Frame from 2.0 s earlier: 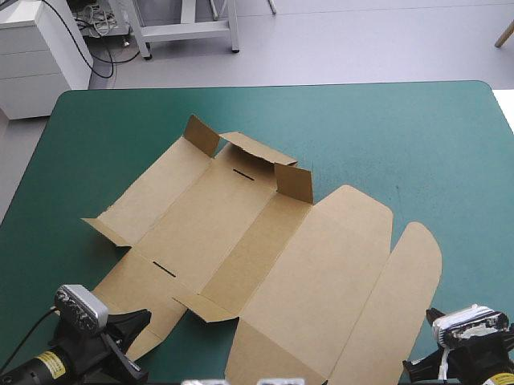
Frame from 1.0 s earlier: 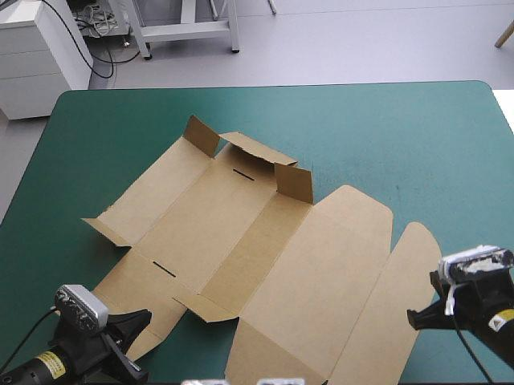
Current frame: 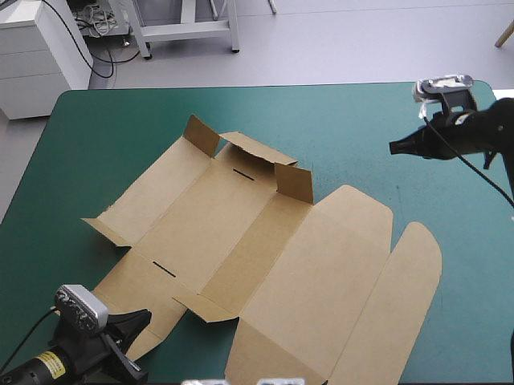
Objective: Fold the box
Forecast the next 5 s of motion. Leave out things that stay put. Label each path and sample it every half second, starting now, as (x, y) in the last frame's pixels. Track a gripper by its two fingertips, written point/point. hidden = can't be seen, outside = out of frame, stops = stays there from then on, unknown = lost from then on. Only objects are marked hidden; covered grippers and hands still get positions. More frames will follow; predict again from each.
brown cardboard box: (269, 265) (269, 265) (269, 265) (269, 265) (269, 265) (269, 265) (269, 265) (250, 259) (251, 258) (252, 263) (253, 269)
right gripper: (391, 148)/(419, 142) (311, 141)/(339, 138) (285, 158)/(312, 151) (278, 167)/(302, 165) (277, 172)/(297, 173) (276, 175)/(293, 176) (277, 179)/(290, 180) (277, 180)/(289, 181) (279, 183)/(290, 180) (272, 185)/(278, 179) (263, 187)/(262, 177)

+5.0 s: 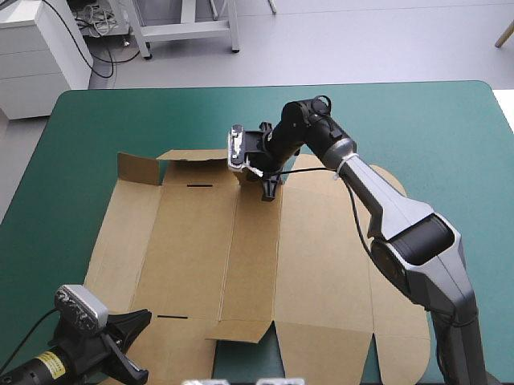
left gripper: (149, 314)/(146, 375) (149, 314)/(146, 375) (149, 314)/(146, 375) (150, 314)/(147, 375) (151, 312)/(148, 371) (158, 270)/(162, 310) (158, 230)/(169, 252) (101, 216)/(102, 234) (53, 205)/(45, 220) (62, 225)/(60, 239) (71, 245)/(75, 257)
right gripper: (263, 187)/(263, 177) (254, 193)/(253, 182) (267, 196)/(268, 175) (368, 198)/(383, 184) (461, 203)/(488, 195) (435, 246)/(460, 227) (412, 285)/(434, 256) (408, 289)/(429, 258) (405, 292)/(424, 259) stops

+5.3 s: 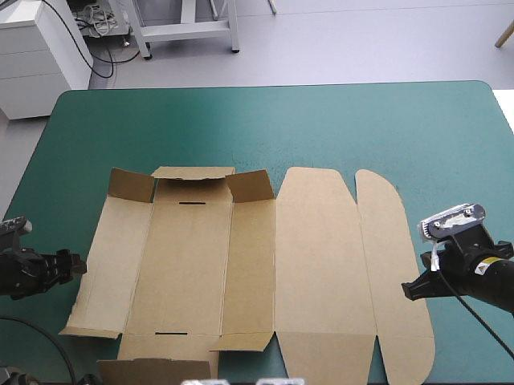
brown cardboard box: (253, 277) (253, 276) (253, 276) (256, 274) (261, 269) (266, 265) (304, 260) (314, 254) (296, 260) (303, 266) (307, 266)
left gripper: (77, 258)/(85, 269) (93, 266)/(104, 276) (109, 274)/(123, 283) (120, 265)/(134, 275) (129, 244)/(140, 255) (137, 223)/(147, 235) (181, 205)/(189, 219) (204, 175)/(212, 187) (228, 162)/(233, 173) (260, 166)/(261, 175) (268, 169)/(269, 179)
right gripper: (405, 291)/(424, 258) (405, 291)/(424, 258) (405, 290)/(424, 258) (405, 291)/(424, 258) (405, 291)/(424, 258) (405, 291)/(424, 258) (405, 293)/(424, 261) (405, 296)/(424, 266) stops

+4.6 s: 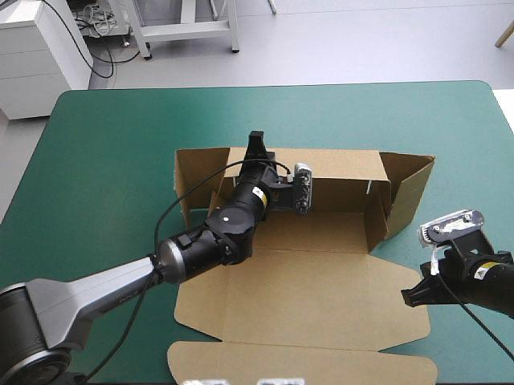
left gripper: (263, 166)/(264, 176) (269, 169)/(269, 180) (275, 172)/(274, 184) stops
right gripper: (405, 298)/(424, 268) (404, 294)/(422, 269) (402, 291)/(419, 270) (396, 284)/(393, 267) (413, 206)/(412, 185) (413, 138)/(416, 116) (407, 164)/(410, 149) (411, 195)/(408, 179) (399, 224)/(400, 209) (393, 246)/(391, 230) (390, 253)/(386, 235)

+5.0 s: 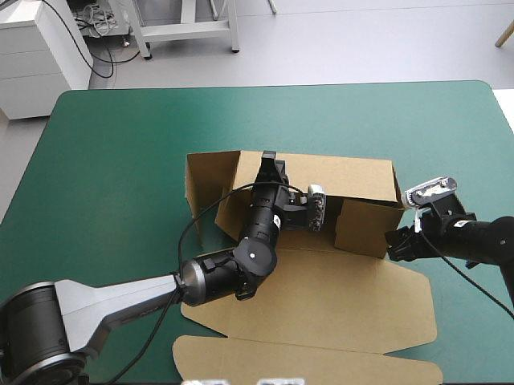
brown cardboard box: (307, 268) (306, 268) (306, 268) (306, 268) (307, 269) (309, 270) (310, 271) (305, 265) (286, 266) (275, 271) (277, 268)
left gripper: (276, 173)/(275, 184) (276, 173)/(275, 184) (276, 173)/(275, 184) (276, 173)/(275, 184) (282, 176)/(286, 185) (289, 182)/(301, 186) (297, 187)/(315, 187) (191, 154)/(258, 149) (42, 116)/(166, 159) (57, 141)/(103, 162) (71, 173)/(98, 184)
right gripper: (390, 253)/(386, 236) (384, 247)/(380, 226) (380, 244)/(379, 217) (376, 241)/(378, 209) (373, 233)/(379, 205) (370, 224)/(381, 204) (367, 216)/(383, 202) (367, 192)/(384, 184) (349, 176)/(365, 180) (326, 173)/(344, 181) (312, 165)/(334, 171)

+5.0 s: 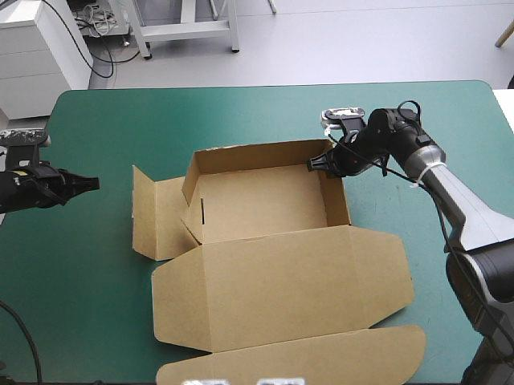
brown cardboard box: (277, 268) (283, 273) (283, 273) (283, 273) (283, 272) (294, 255) (315, 227) (295, 210) (278, 218) (263, 229) (255, 236)
left gripper: (71, 173)/(98, 184) (73, 173)/(101, 184) (77, 176)/(104, 187) (78, 176)/(105, 186) (80, 179)/(106, 189) (80, 178)/(107, 188) (100, 166)/(122, 178) (135, 164)/(143, 172) (145, 160)/(150, 167) (152, 156)/(155, 163) (156, 153)/(158, 161)
right gripper: (312, 165)/(334, 171) (320, 154)/(336, 163) (330, 134)/(351, 143) (333, 148)/(354, 159) (321, 179)/(338, 192) (337, 166)/(355, 179) (372, 145)/(389, 155) (371, 134)/(385, 146) (349, 137)/(363, 149) (325, 142)/(338, 153) (312, 144)/(324, 156)

